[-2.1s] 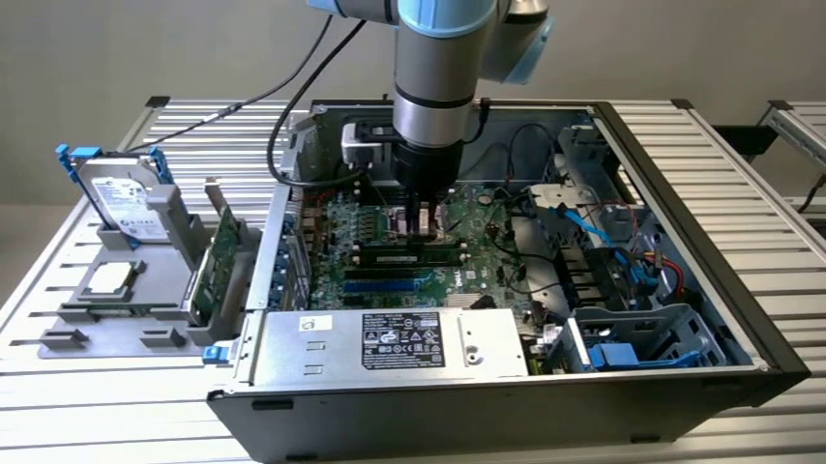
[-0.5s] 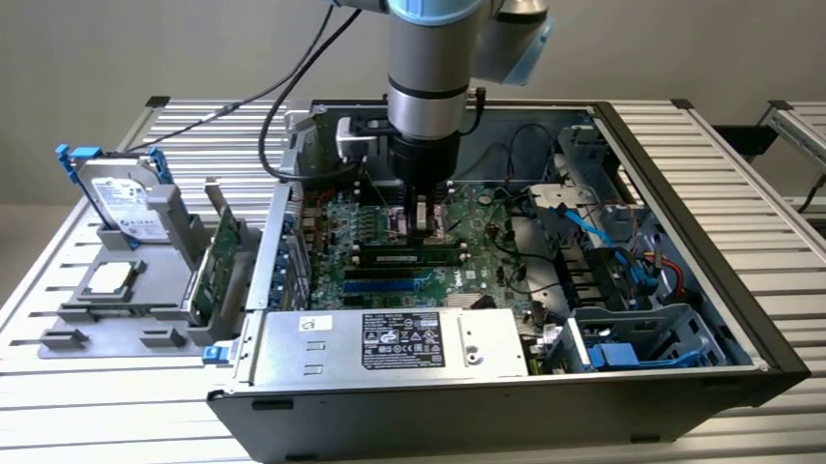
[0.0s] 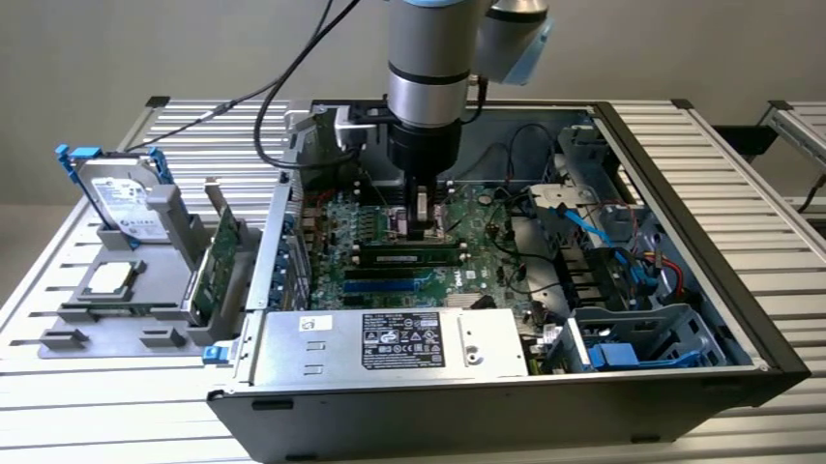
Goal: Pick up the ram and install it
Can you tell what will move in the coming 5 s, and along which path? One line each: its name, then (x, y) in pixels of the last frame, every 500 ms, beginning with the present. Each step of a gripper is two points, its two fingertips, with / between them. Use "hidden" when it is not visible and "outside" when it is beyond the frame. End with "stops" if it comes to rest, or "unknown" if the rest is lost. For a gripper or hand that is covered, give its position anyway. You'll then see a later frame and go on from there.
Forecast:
gripper: (414, 236)/(414, 236) (415, 231)/(415, 231) (415, 226)/(415, 226) (414, 226)/(414, 226) (412, 227)/(412, 227) (404, 231)/(404, 231) (396, 235)/(396, 235) (390, 238)/(390, 239) (385, 243)/(385, 243) (382, 247)/(382, 247) (379, 251)/(379, 251)

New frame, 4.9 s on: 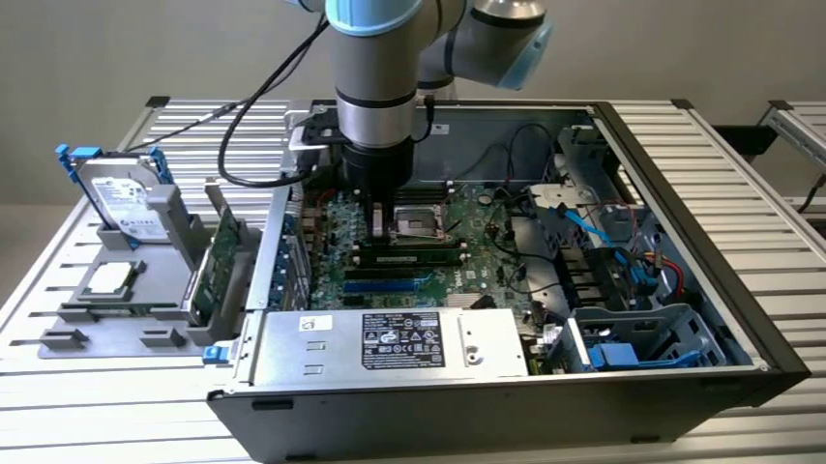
gripper: (379, 250)/(379, 250) (379, 250)/(379, 251) (378, 241)/(378, 241) (383, 234)/(383, 235) (395, 233)/(395, 233) (398, 232)/(398, 232) (400, 231)/(400, 231) (405, 231)/(405, 231) stops

